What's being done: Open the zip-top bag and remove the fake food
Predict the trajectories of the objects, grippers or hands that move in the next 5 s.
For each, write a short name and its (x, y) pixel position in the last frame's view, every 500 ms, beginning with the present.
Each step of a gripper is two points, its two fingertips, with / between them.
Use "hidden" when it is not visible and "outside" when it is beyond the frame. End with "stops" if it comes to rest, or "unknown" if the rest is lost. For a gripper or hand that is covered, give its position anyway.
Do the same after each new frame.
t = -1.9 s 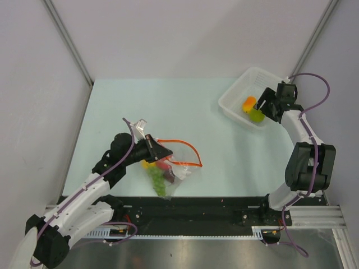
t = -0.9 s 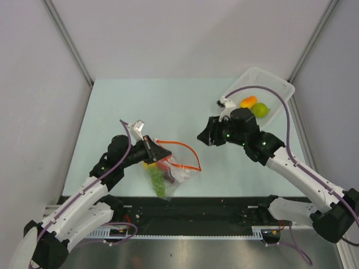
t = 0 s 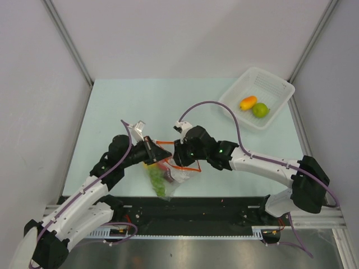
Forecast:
dark purple fake plum: (168, 177) (168, 177) (168, 177) (167, 178) (168, 175) (175, 158) (179, 148) (224, 126) (252, 112) (245, 115) hidden
red fake apple: (164, 164) (163, 164) (163, 165) (163, 166) (163, 167) hidden (173, 173) stops
robot's right gripper: (172, 162)/(173, 161) (169, 167)/(171, 166) (166, 173)/(171, 171) (163, 179)/(172, 175) (165, 179)/(173, 175) (168, 159)/(176, 156) (170, 145)/(179, 141) (223, 103)/(232, 104) (253, 108)/(262, 113) (249, 109)/(262, 116) (208, 122)/(223, 123)

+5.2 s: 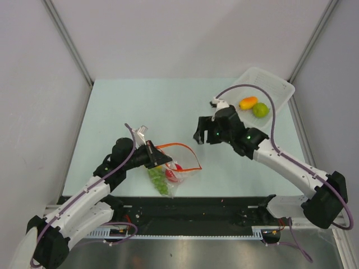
clear zip-top bag with orange zipper: (173, 168) (173, 167) (172, 167) (172, 168) (171, 168) (170, 169) (168, 170) (166, 170) (166, 169) (166, 168) (167, 166)
red fake apple: (174, 173) (173, 173) (174, 172) (173, 172) (173, 172) (173, 170) (171, 166) (169, 164) (168, 163) (170, 158) (175, 143)
robot's left gripper: (171, 158)/(171, 158) (170, 158)/(170, 158) (171, 159)/(171, 159) (168, 160)/(168, 160) (168, 159)/(168, 159) (167, 162)/(167, 162) (164, 164)/(164, 164) (164, 164)/(164, 164) (164, 163)/(164, 163) (166, 160)/(166, 160) (164, 159)/(164, 159)
robot's right gripper: (195, 136)/(209, 134) (175, 157)/(182, 154) (172, 160)/(176, 158) (169, 162)/(173, 160) (172, 169)/(181, 165) (169, 174)/(183, 167) (167, 175)/(181, 167) (162, 171)/(175, 163) (161, 170)/(171, 164) (163, 164)/(174, 158) (167, 145)/(177, 140)

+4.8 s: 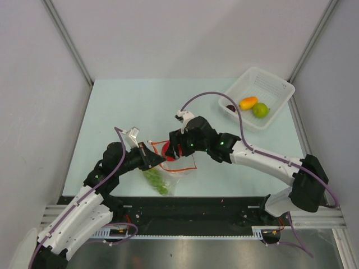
clear zip-top bag with orange zipper: (167, 166) (167, 166) (167, 166) (168, 166) (167, 166) (165, 165) (162, 164) (162, 163) (161, 164) (159, 167) (156, 172)
red fake apple: (171, 151) (182, 127) (209, 122) (235, 117) (251, 114) hidden (248, 115) stops
yellow fake pear: (148, 164) (148, 164) (148, 164) (148, 164) (148, 164) (147, 165) (145, 166) (144, 166) (144, 167) stops
robot's left gripper: (165, 158)/(165, 158) (164, 159)/(164, 159) (164, 160)/(164, 160) (166, 160)/(166, 160) (166, 160)/(166, 160) (159, 152)/(159, 152) (153, 151)/(153, 151) (153, 150)/(153, 150) (152, 152)/(152, 152) (149, 156)/(149, 156) (146, 165)/(146, 165)
robot's right gripper: (167, 153)/(177, 148) (181, 128)/(192, 125) (242, 94)/(255, 99) (250, 105)/(262, 110) (247, 107)/(262, 113) (225, 105)/(240, 108) (172, 127)/(178, 121) (160, 152)/(161, 150) (159, 162)/(159, 160) (158, 174)/(161, 169) (155, 184)/(161, 175)

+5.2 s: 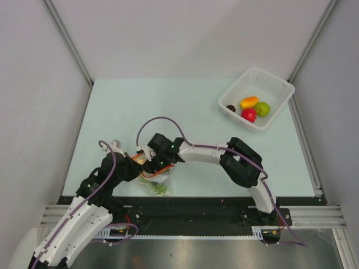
clear zip-top bag with orange zipper: (154, 174) (153, 175) (155, 172) (157, 171) (157, 170) (157, 171) (154, 174) (154, 174) (161, 160) (163, 160) (164, 164)
green fake grapes: (153, 186) (151, 186) (153, 183) (153, 182) (153, 182) (154, 182) (154, 182) (155, 179) (157, 158) (158, 158) (152, 152)
yellow fake pear: (141, 167) (139, 167) (141, 169) (143, 171) (143, 172) (142, 173) (139, 175) (140, 175) (154, 166) (155, 167) (163, 173)
robot's left gripper: (144, 167)/(144, 167) (142, 168)/(142, 168) (145, 165)/(145, 165) (150, 164)/(150, 164) (152, 161)/(152, 161) (154, 162)/(154, 162) (154, 164)/(154, 164) (153, 163)/(153, 163) stops
robot's right gripper: (154, 185)/(159, 177) (151, 185)/(153, 183) (154, 182)/(157, 177) (153, 184)/(161, 175) (156, 179)/(161, 174) (151, 183)/(155, 178) (150, 186)/(156, 179) (154, 179)/(156, 177) (158, 159)/(160, 157) (162, 163)/(164, 161) (149, 158)/(151, 155)

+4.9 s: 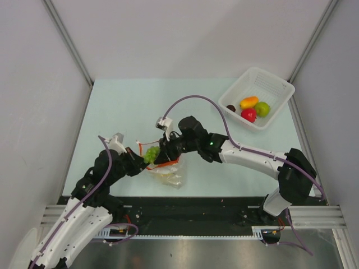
green fake grapes: (154, 156) (145, 141) (167, 112) (220, 92) (241, 98) (239, 105) stops
yellow fake pear: (163, 174) (163, 171) (157, 170) (151, 169) (150, 169) (149, 170) (149, 171) stops
orange fake mango: (250, 103) (250, 103) (250, 103) (250, 103) (250, 103) hidden (266, 95) (260, 96) stops
robot's left gripper: (150, 161)/(150, 161) (151, 162)/(151, 162) (148, 161)/(148, 161) (146, 158)/(146, 158) (146, 158)/(146, 158) (148, 158)/(148, 158) (150, 157)/(150, 157) (151, 157)/(151, 157) (152, 159)/(152, 159) (159, 159)/(159, 159) (156, 166)/(156, 166)
robot's right gripper: (154, 162)/(156, 159) (142, 151)/(144, 149) (150, 120)/(152, 118) (225, 86)/(229, 86) (239, 96)/(242, 99) (234, 90)/(245, 100) (193, 108)/(207, 107) (155, 151)/(160, 146) (153, 157)/(155, 155) (155, 159)/(157, 157) (150, 166)/(155, 163)

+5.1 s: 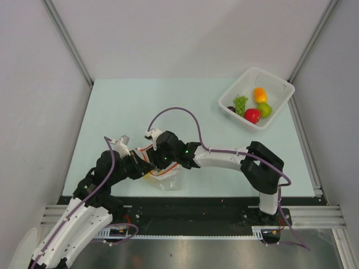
clear zip-top bag with orange zipper: (160, 168) (158, 171) (155, 172) (155, 173) (159, 175) (162, 175) (156, 173) (154, 172) (157, 171) stops
yellow fake pear: (150, 173) (146, 175) (145, 175) (145, 174) (147, 175) (147, 176) (141, 174) (141, 174) (141, 175) (141, 175) (147, 177)
robot's left gripper: (154, 166)/(154, 166) (155, 164)/(155, 164) (155, 165)/(155, 165) (155, 165)/(155, 165) (157, 164)/(157, 164) (156, 163)/(156, 163) (152, 163)/(152, 163) (152, 160)/(152, 160) (138, 160)/(144, 157) (126, 164)/(126, 163) (136, 170)/(136, 170)
robot's right gripper: (150, 168)/(155, 164) (146, 179)/(154, 171) (143, 178)/(149, 170) (149, 176)/(149, 176) (159, 178)/(159, 178) (162, 178)/(162, 178) (147, 178)/(154, 171) (150, 174)/(159, 168) (154, 168)/(163, 163) (154, 169)/(162, 164) (151, 172)/(159, 167)

